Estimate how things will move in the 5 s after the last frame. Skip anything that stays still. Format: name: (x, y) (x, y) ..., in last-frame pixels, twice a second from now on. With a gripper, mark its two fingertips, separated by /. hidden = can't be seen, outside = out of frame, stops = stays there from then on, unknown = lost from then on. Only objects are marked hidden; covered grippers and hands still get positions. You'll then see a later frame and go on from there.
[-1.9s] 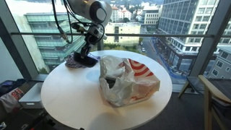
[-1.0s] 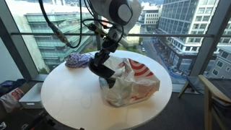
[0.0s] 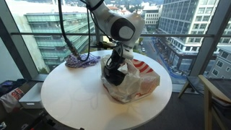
black bowl: (114, 76) (118, 75) (119, 74) (118, 74) (118, 74) (117, 74) (116, 74) (111, 73) (106, 72) (104, 72) (102, 72)
white and red plastic bag: (129, 79) (130, 78) (130, 77) (130, 77) (129, 77) (129, 77) (128, 77) (122, 76) (114, 74) (112, 74) (109, 73)
gripper: (107, 79)/(108, 79) (112, 80)/(113, 79) (113, 76)/(118, 69) (100, 67)/(107, 59) (96, 69)/(105, 63) (98, 69)/(108, 64) (97, 66)/(101, 64) (93, 58)/(93, 58) (89, 50)/(90, 50) (86, 44)/(86, 44) (75, 51)/(78, 50)

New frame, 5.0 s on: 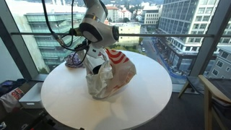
gripper: (75, 51)/(78, 50) (74, 60)/(82, 56) (80, 61)/(89, 56) (82, 50)/(88, 43) (76, 45)/(78, 37) (66, 53)/(66, 46) (68, 57)/(67, 51) (71, 60)/(70, 54) (74, 61)/(73, 54) (75, 62)/(74, 56) (75, 60)/(75, 58)

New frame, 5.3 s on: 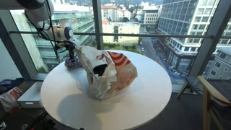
purple patterned cloth: (80, 61) (74, 64) (73, 64) (71, 67) (72, 70) (71, 74) (68, 79) (68, 81) (67, 82) (67, 83) (66, 84)
gripper: (74, 62)/(74, 62) (69, 62)/(69, 62) (70, 50)/(70, 49) (68, 55)/(68, 55) (68, 58)/(68, 58) (67, 57)/(67, 57) (66, 67)/(66, 67) (69, 73)/(68, 72) (71, 74)/(72, 70) (63, 81)/(64, 76) (66, 87)/(65, 82)

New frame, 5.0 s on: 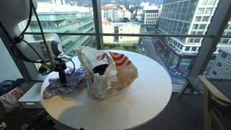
white and red plastic bag: (108, 73) (108, 73) (108, 73) (110, 73) (111, 73) (112, 74) (112, 74) (112, 74) (111, 75) (112, 76) (113, 76)
purple patterned cloth: (66, 84) (67, 81) (68, 79) (73, 58) (74, 42) (84, 36) (94, 31) (98, 31) (96, 48) (99, 60) (100, 68)
flat dark grey bar: hidden hidden hidden hidden hidden hidden (89, 84) (89, 85) (85, 88) stops
gripper: (66, 87)/(65, 82) (66, 85)/(66, 82) (67, 74)/(67, 73) (73, 49)/(73, 48) (74, 26)/(75, 25) (83, 10)/(83, 9) outside (97, 4)/(99, 2) (92, 29)/(93, 28) (94, 48)/(95, 47) (99, 63)/(99, 62)

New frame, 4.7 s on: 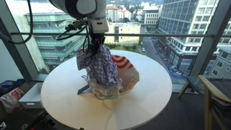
purple patterned cloth: (100, 66) (100, 69) (100, 71) stops
gripper: (98, 56)/(98, 55) (99, 66)/(100, 65) (103, 65)/(103, 64) (101, 72)/(102, 71) (103, 72)/(106, 68) (106, 60)/(110, 52) (92, 56)/(97, 48) (73, 60)/(76, 52) (70, 69)/(73, 61) (78, 68)/(81, 60) (79, 70)/(83, 62)

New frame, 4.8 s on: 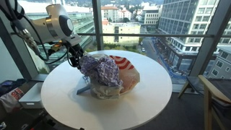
purple patterned cloth: (101, 70) (102, 71) (103, 71) (103, 71) (103, 72) (104, 72) stops
gripper: (80, 69)/(83, 61) (81, 70)/(84, 65) (84, 69)/(85, 67) (79, 70)/(82, 63) (74, 74)/(76, 67) (85, 77)/(87, 70) (89, 78)/(92, 71) (93, 76)/(94, 73) (97, 73)/(97, 73) (103, 68)/(103, 68) (108, 64)/(108, 64)

